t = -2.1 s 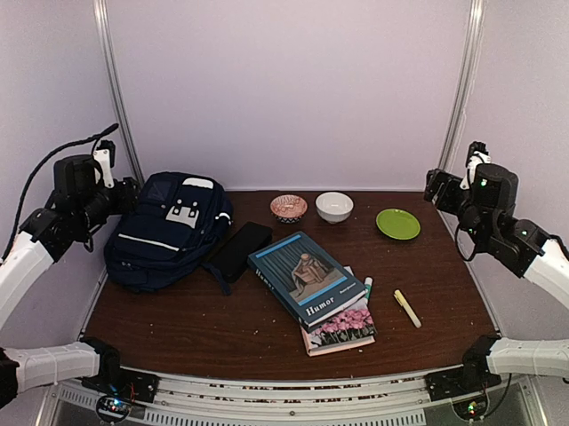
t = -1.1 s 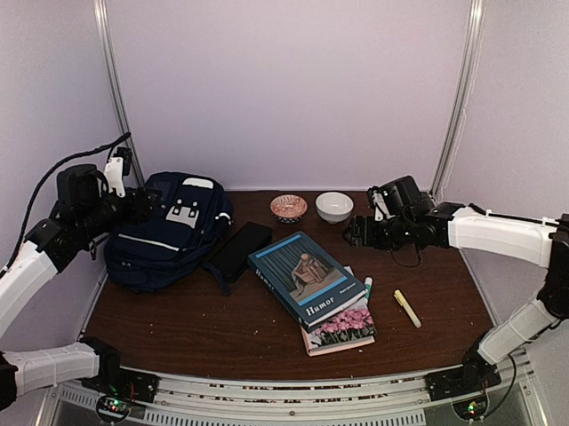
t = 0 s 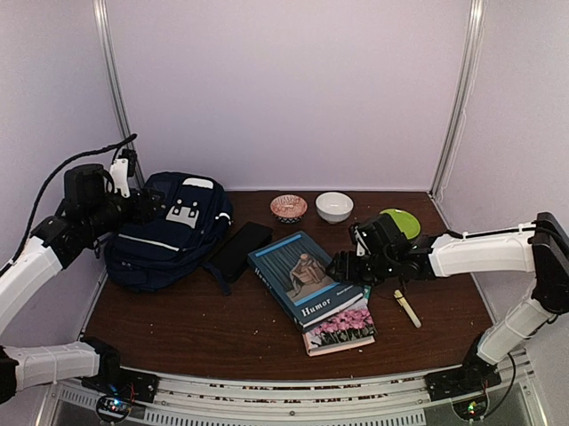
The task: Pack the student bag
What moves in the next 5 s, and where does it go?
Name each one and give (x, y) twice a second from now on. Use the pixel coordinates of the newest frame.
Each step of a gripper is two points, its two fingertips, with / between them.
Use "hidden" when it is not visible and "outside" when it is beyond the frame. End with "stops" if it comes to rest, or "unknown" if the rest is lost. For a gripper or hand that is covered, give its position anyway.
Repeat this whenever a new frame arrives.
navy backpack: (169, 232) (169, 232) (169, 232) (169, 232) (169, 232) (169, 232) (172, 236) (170, 241) (168, 243) stops
left gripper: (161, 194)/(167, 208) (164, 196)/(169, 209) (166, 200)/(170, 213) (133, 224)/(139, 239) (144, 247)/(138, 268) (145, 252)/(139, 271) (149, 256)/(144, 270) (140, 268)/(137, 275) (136, 270)/(134, 276) (134, 272)/(132, 278) (132, 273)/(130, 279)
right gripper: (326, 272)/(335, 259) (328, 276)/(337, 264) (323, 267)/(332, 253) (323, 245)/(332, 232) (324, 239)/(335, 225) (326, 243)/(337, 230) (268, 251)/(277, 233) (226, 257)/(236, 237) (216, 262)/(225, 241) (217, 264)/(224, 246) (221, 260)/(226, 245)

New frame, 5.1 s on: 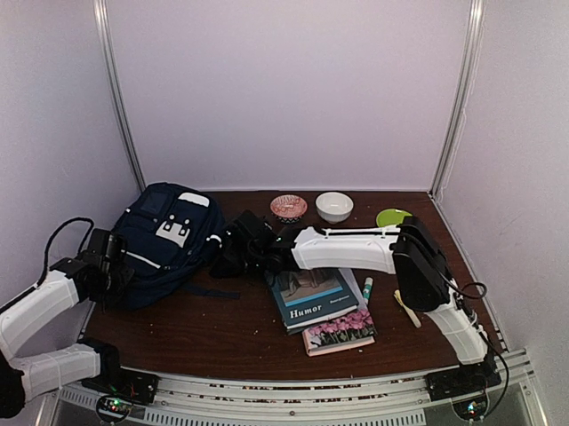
navy backpack: (164, 245) (165, 245) (170, 244) (175, 243) (179, 241) (186, 240) (194, 243) (196, 252) (196, 252) (192, 246) (192, 240)
black pencil case: (238, 248) (303, 201) (389, 237) (430, 271) stops
left gripper: (132, 273)/(130, 280) (132, 273)/(130, 280) (148, 273)/(146, 279) (163, 270)/(161, 277) (169, 264)/(167, 270) (177, 256)/(175, 263) (179, 246)/(181, 257) (146, 239)/(152, 258) (124, 254)/(131, 272) (122, 256)/(129, 271) (131, 257)/(138, 270)
right gripper: (221, 258)/(227, 244) (303, 220)/(308, 208) (388, 254)/(394, 242) (415, 279)/(425, 266) (374, 251)/(387, 237) (308, 236)/(321, 219) (239, 244)/(250, 223) (239, 256)/(248, 235) (223, 274)/(231, 257) (220, 256)/(225, 245) (223, 235)/(226, 230)

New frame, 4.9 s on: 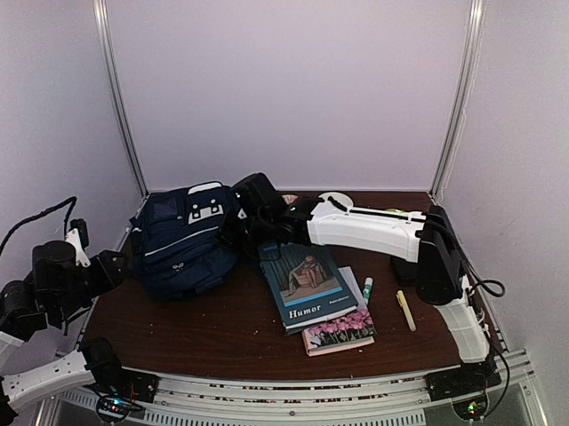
navy backpack: (188, 240) (205, 243) (225, 246) (228, 245) (228, 246) (227, 245) (226, 245) (219, 243) (219, 246) stops
left gripper: (123, 255)/(129, 268) (169, 267)/(179, 279) (199, 270)/(206, 283) (218, 269)/(221, 281) (227, 274)/(228, 284) (228, 276)/(227, 283) (222, 274)/(221, 281) (214, 262)/(213, 267) (214, 268)/(213, 273) (216, 271)/(215, 276) (217, 273)/(216, 279)
right gripper: (219, 236)/(222, 231) (242, 233)/(244, 226) (271, 228)/(273, 222) (276, 225)/(279, 219) (276, 223)/(278, 217) (273, 218)/(276, 212) (269, 218)/(272, 210) (261, 214)/(264, 197) (237, 255)/(242, 237) (235, 264)/(240, 248) (234, 270)/(237, 259)

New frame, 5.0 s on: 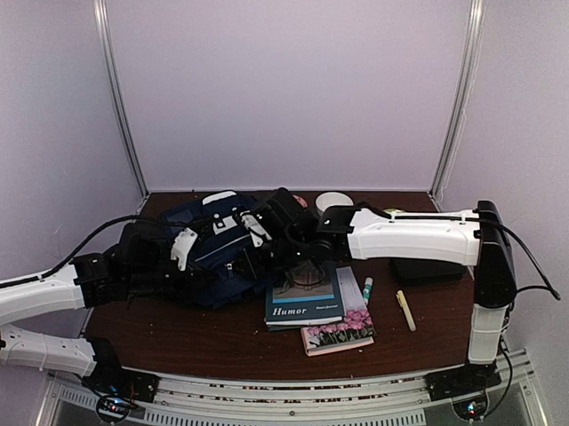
right gripper: (234, 270)/(236, 259) (235, 273)/(235, 263) (236, 279)/(234, 264) (254, 278)/(248, 259) (248, 268)/(245, 249) (236, 271)/(235, 259) (238, 275)/(236, 263) (244, 277)/(240, 262) (250, 275)/(245, 259) (257, 261)/(254, 248) (265, 247)/(263, 236)

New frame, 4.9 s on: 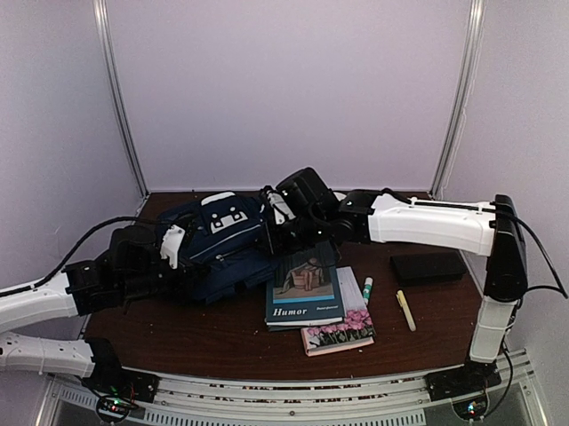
navy backpack: (219, 248) (219, 250) (218, 252) (213, 254) (211, 256) (210, 257) (208, 259) (205, 261) (202, 261) (200, 262) (195, 242)
left gripper: (209, 267)/(208, 272) (208, 273)/(207, 278) (205, 277)/(204, 283) (198, 280)/(197, 285) (195, 282)/(194, 288) (193, 285)/(192, 291) (188, 290)/(187, 295) (179, 295)/(178, 301) (175, 296)/(174, 302) (171, 298)/(171, 303) (161, 278)/(161, 284)
right gripper: (263, 248)/(261, 238) (275, 238)/(274, 225) (277, 234)/(276, 220) (253, 249)/(248, 236) (241, 262)/(234, 251) (236, 275)/(228, 267) (238, 258)/(233, 248) (245, 217)/(246, 201) (254, 226)/(258, 208) (252, 238)/(256, 228) (241, 204)/(244, 197)

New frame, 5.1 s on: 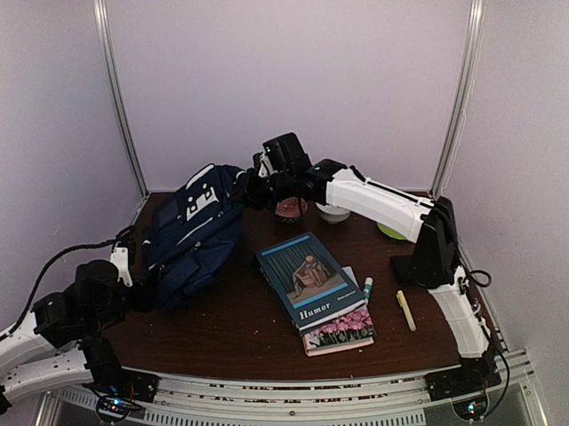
navy backpack: (194, 237) (264, 234) (275, 252) (279, 257) (284, 263) (285, 264) (286, 264) (289, 264) stops
left gripper: (158, 272)/(158, 279) (184, 246)/(185, 252) (199, 269)/(199, 275) (218, 279)/(217, 285) (236, 290)/(236, 295) (226, 282)/(229, 292) (216, 275)/(221, 290) (239, 288)/(235, 300) (251, 288)/(247, 298) (256, 288)/(254, 296) (258, 288)/(256, 296)
right gripper: (238, 194)/(241, 187) (311, 207)/(313, 200) (305, 252)/(306, 245) (288, 272)/(285, 264) (270, 292)/(264, 284) (276, 295)/(269, 287) (284, 298)/(278, 289) (285, 292)/(281, 285) (286, 285)/(282, 279) stops

